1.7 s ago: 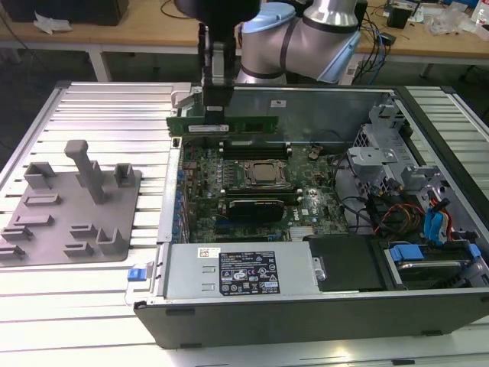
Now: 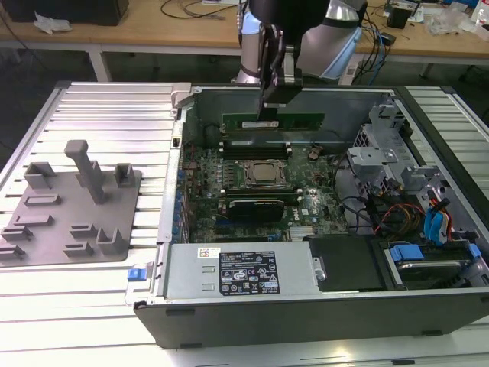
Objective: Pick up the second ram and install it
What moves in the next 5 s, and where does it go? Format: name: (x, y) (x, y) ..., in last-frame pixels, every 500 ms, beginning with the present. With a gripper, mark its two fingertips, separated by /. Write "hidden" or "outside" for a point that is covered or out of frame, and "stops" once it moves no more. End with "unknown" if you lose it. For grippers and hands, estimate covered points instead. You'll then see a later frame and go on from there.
green RAM stick: (273, 122) (271, 124) (270, 126) (268, 129) (267, 131) (266, 133) (266, 136) (265, 140) (264, 141) (263, 145) (263, 149)
gripper: (261, 131)/(261, 131) (259, 131)/(259, 131) (257, 133)/(257, 133) (256, 136)/(256, 136) (255, 139)/(255, 139) (254, 140)/(254, 140) (254, 144)/(254, 144) (253, 148)/(253, 148) (252, 149)/(252, 149) (251, 152)/(251, 152) (250, 157)/(250, 157)

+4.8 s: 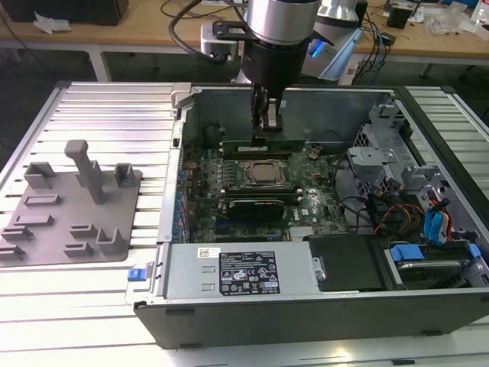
green RAM stick: (263, 148) (262, 152) (261, 157) (261, 160) (261, 162) (261, 163) (261, 163) (261, 165) (260, 168) (260, 170) (260, 173)
gripper: (250, 155)/(250, 155) (250, 160)/(250, 160) (249, 164)/(249, 164) (248, 168)/(248, 168) (248, 169)/(248, 169) (248, 170)/(248, 170) (248, 171)/(248, 171) (248, 172)/(248, 172) (247, 176)/(247, 176) (247, 179)/(247, 179) (247, 181)/(247, 181)

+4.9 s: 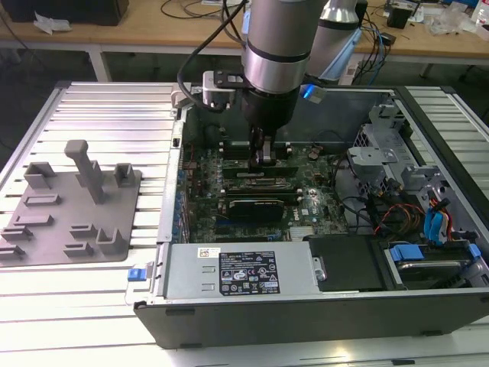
green RAM stick: (260, 173) (260, 174) (260, 176) (260, 178) (260, 180) (260, 182) (261, 184) stops
gripper: (247, 181)/(247, 181) (247, 182)/(247, 182) (247, 184)/(247, 184) (247, 186)/(247, 186) (246, 188)/(246, 188) (247, 191)/(247, 191) (248, 193)/(248, 193) stops

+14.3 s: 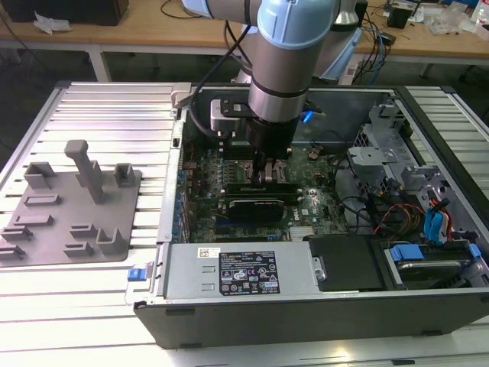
gripper: (250, 197)/(250, 197) (250, 198)/(250, 198) (249, 198)/(249, 198) (249, 199)/(249, 199) (249, 197)/(250, 200) (249, 194)/(250, 198) (250, 188)/(251, 191) (258, 187)/(259, 190) (261, 188)/(261, 189) stops

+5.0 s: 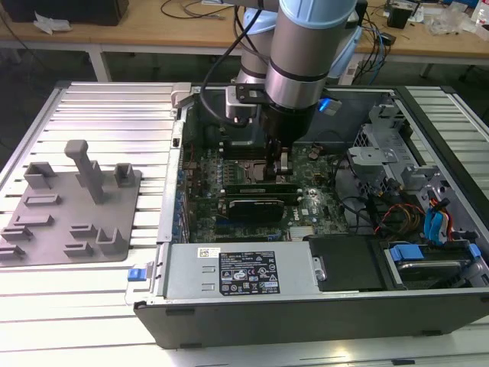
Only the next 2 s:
gripper: (262, 189)/(262, 189) (263, 189)/(263, 189) (264, 189)/(264, 189) (269, 189)/(269, 189) (276, 189)/(276, 189)

